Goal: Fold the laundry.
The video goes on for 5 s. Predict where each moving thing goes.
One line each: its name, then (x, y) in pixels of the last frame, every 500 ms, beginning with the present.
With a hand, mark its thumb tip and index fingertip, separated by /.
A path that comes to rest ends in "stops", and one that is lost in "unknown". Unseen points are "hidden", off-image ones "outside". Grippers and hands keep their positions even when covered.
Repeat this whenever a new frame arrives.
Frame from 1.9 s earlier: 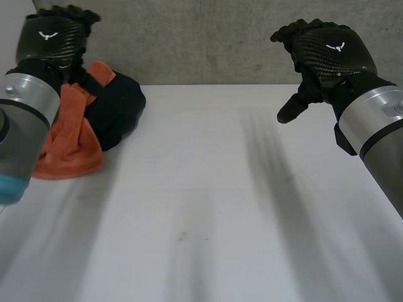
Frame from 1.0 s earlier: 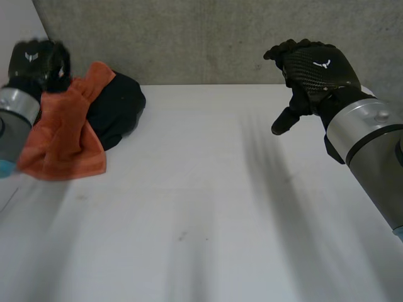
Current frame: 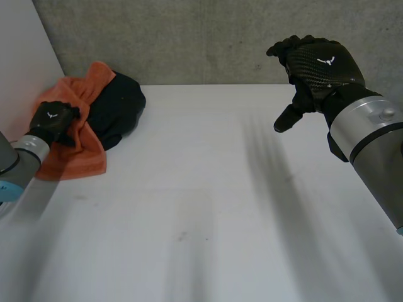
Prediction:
orange towel: (69, 126) (135, 159) (201, 193) (214, 199) (214, 199) (216, 191) (220, 176) (227, 186) (233, 189) (232, 192) (234, 192)
left robot hand: (72, 144)/(78, 115) (114, 140)/(124, 94) (155, 136)/(170, 72) (156, 146)/(170, 95) (146, 158)/(158, 130) (145, 148)/(155, 129) (149, 121)/(157, 104) (157, 160)/(169, 140) (162, 175)/(173, 157) (170, 213)/(183, 195) (169, 204)/(180, 185)
right robot hand: (278, 128)/(268, 53) (293, 121)/(284, 47) (309, 114)/(300, 40) (292, 154)/(280, 95) (268, 207)/(251, 166) (284, 204)/(271, 167) (327, 165)/(323, 123) (300, 244)/(275, 187) (308, 215)/(296, 187) (303, 235)/(281, 182) (299, 232)/(283, 189)

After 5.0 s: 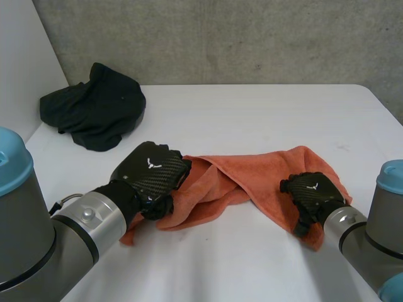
orange towel: (234, 192) (236, 193) (236, 193) (240, 192) (235, 196) (224, 214) (223, 179) (227, 104) (236, 66) (239, 154) (189, 113)
left robot hand: (169, 204)/(180, 185) (168, 203)/(179, 184) (167, 204)/(177, 185) (165, 209)/(177, 189) (152, 196)/(173, 151) (156, 203)/(183, 148) (151, 167)/(173, 126) (129, 86)/(142, 61) (123, 57)/(126, 39) (132, 116)/(138, 98) (120, 43)/(118, 22)
right robot hand: (299, 232)/(283, 189) (305, 222)/(289, 195) (284, 214)/(271, 169) (263, 186)/(256, 155) (261, 163)/(251, 146) (262, 150)/(248, 132) (273, 110)/(261, 94) (293, 52)/(285, 42) (291, 55)/(277, 31) (281, 142)/(268, 123) (324, 87)/(322, 72)

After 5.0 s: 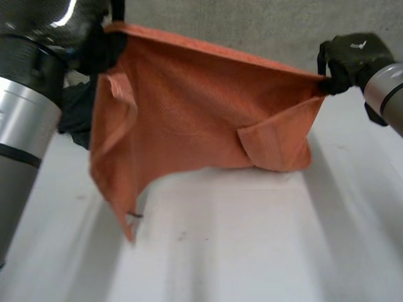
orange towel: (189, 113) (193, 165) (193, 186) (192, 187) (192, 187) (193, 182) (202, 186) (213, 202) (214, 203) (215, 202) (215, 192)
left robot hand: (120, 43)/(118, 22) (134, 94)/(137, 74) (138, 114)/(143, 94) (134, 112)/(140, 94) (131, 112)/(138, 94) (118, 114)/(124, 96) (107, 134)/(113, 117) (117, 161)/(123, 146) (116, 162)/(122, 147) (114, 161)/(121, 146) (110, 155)/(119, 141)
right robot hand: (324, 87)/(322, 72) (303, 134)/(295, 99) (289, 182)/(279, 137) (280, 230)/(271, 182) (279, 244)/(272, 202) (323, 205)/(312, 177) (367, 164)/(350, 147) (338, 185)/(327, 172) (339, 211)/(326, 189) (343, 221)/(327, 193) (352, 167)/(337, 149)

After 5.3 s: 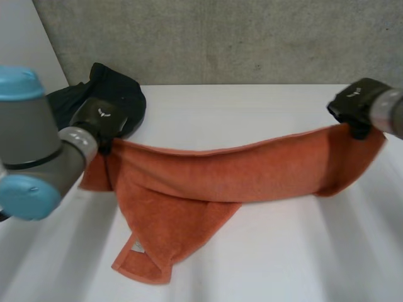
orange towel: (215, 186) (220, 22) (216, 71) (212, 120) (209, 157) (209, 147) (208, 163) (198, 160) (196, 155) (203, 165) (203, 166)
left robot hand: (107, 151)/(117, 137) outside outside outside (96, 210)/(114, 174) (88, 176)/(99, 152) (84, 165)/(95, 148) (92, 106)/(101, 89) (101, 84)/(107, 65) (107, 113)/(113, 96) (109, 115)/(115, 97)
right robot hand: (358, 135)/(343, 122) outside outside outside (355, 186)/(344, 172) (367, 171)/(357, 158) (365, 158)/(353, 146) (339, 97)/(329, 83) (291, 133)/(279, 105) (234, 255)/(218, 207) (234, 251)/(224, 215)

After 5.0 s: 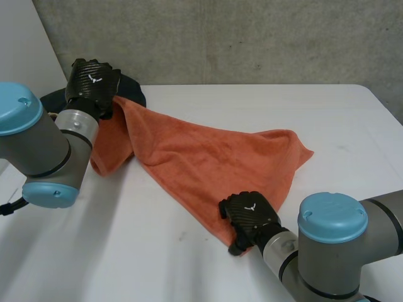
orange towel: (203, 166) (203, 165) (200, 159) (203, 165) (199, 159) (212, 170) (228, 156) (212, 33) (214, 103) (217, 173) (217, 169)
left robot hand: (109, 115)/(115, 97) (107, 114)/(113, 96) (102, 113)/(108, 94) (104, 114)/(109, 95) (99, 118)/(105, 101) (99, 151)/(109, 133) (94, 154)/(108, 136) (67, 26)/(71, 16) (79, 122)/(87, 99) (92, 218)/(103, 181) (82, 200)/(95, 173)
right robot hand: (234, 251)/(224, 215) (248, 237)/(238, 217) (283, 217)/(269, 195) (256, 239)/(241, 192) (272, 215)/(260, 181) (322, 191)/(306, 170) (363, 189)/(340, 171) outside outside (355, 199)/(335, 177) (370, 177)/(352, 159)

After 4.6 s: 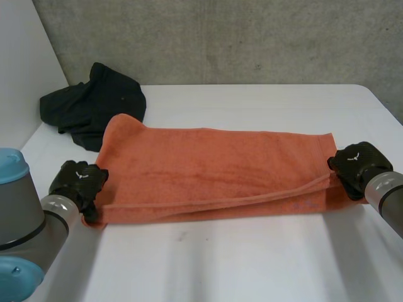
orange towel: (217, 173) (217, 168) (217, 163) (218, 162) (219, 161) (219, 169) (218, 170) (218, 170) (220, 171) stops
left robot hand: (91, 219)/(103, 184) (80, 195)/(93, 170) (74, 178)/(89, 160) (91, 190)/(106, 170) (108, 201)/(124, 179) (112, 218)/(127, 181) (97, 220)/(101, 184) (95, 230)/(96, 200) (101, 224)/(101, 195) (114, 215)/(115, 185) (125, 210)/(126, 181)
right robot hand: (355, 196)/(336, 174) (374, 173)/(357, 155) (387, 157)/(370, 142) (371, 168)/(355, 152) (355, 180)/(340, 163) (373, 191)/(362, 176) (373, 191)/(364, 177) (372, 194)/(362, 179) (370, 196)/(360, 181) (367, 200)/(357, 183) (366, 203)/(355, 186)

